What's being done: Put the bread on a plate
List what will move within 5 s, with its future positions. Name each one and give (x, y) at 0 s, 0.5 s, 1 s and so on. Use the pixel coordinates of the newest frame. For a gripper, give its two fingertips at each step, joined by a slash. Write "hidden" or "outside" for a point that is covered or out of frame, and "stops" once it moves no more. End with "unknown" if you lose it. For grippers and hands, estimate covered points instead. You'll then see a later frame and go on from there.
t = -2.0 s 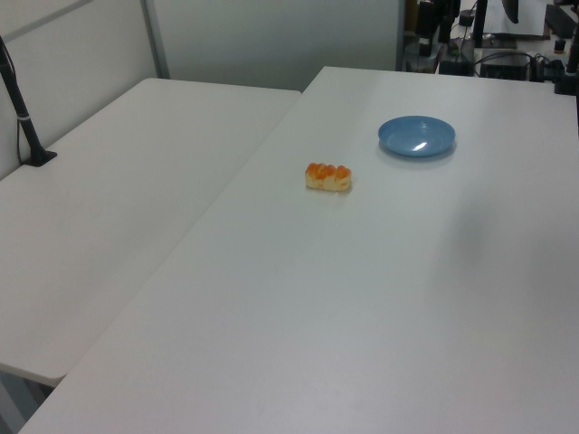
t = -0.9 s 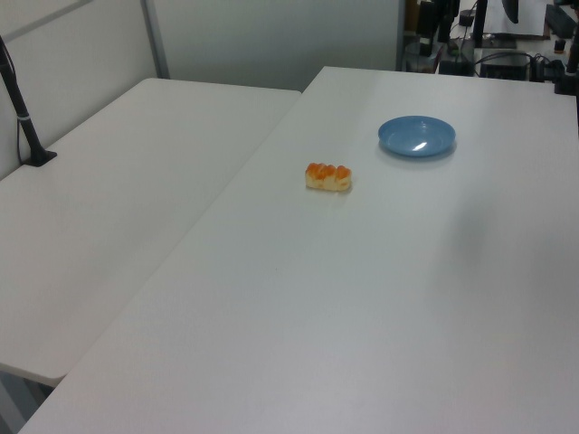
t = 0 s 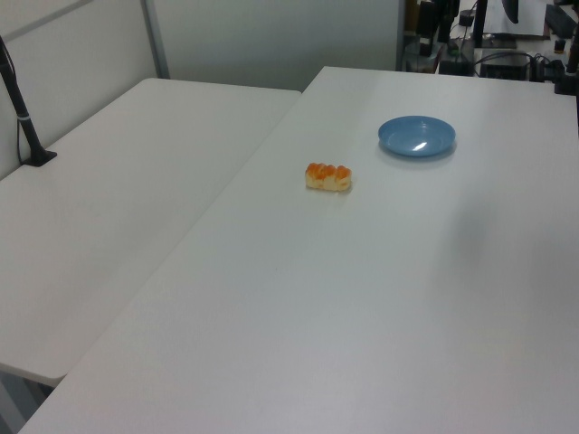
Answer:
orange-topped bread roll: (328, 177) (328, 177) (328, 177) (328, 177) (328, 177) (328, 177) (328, 177) (328, 177) (328, 177) (328, 175) (337, 155)
gripper: (441, 42)/(424, 55) (441, 41)/(425, 55) (438, 50)/(422, 64) (401, 88)/(386, 104) (378, 125)/(364, 143) (365, 138)/(353, 157) (351, 152)/(339, 172) (345, 160)/(332, 180) (346, 162)/(333, 182) (340, 175)/(331, 186) (341, 156)/(334, 163)

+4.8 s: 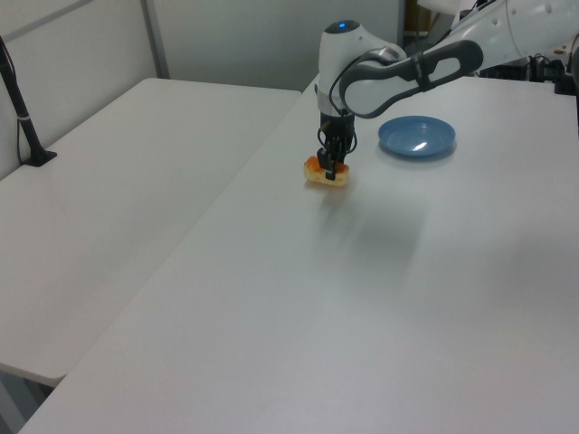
orange-topped bread roll: (327, 172) (357, 120) (390, 89) (410, 94) (412, 117) (411, 134) stops
gripper: (338, 169)/(330, 178) (360, 130)/(353, 137) (407, 76)/(399, 82) (426, 94)/(418, 100) (421, 119)/(413, 125) (422, 134)/(414, 140) (429, 117)/(409, 132) (451, 70)/(429, 84) (447, 42)/(427, 56) (432, 51)/(416, 67) (428, 51)/(415, 67)

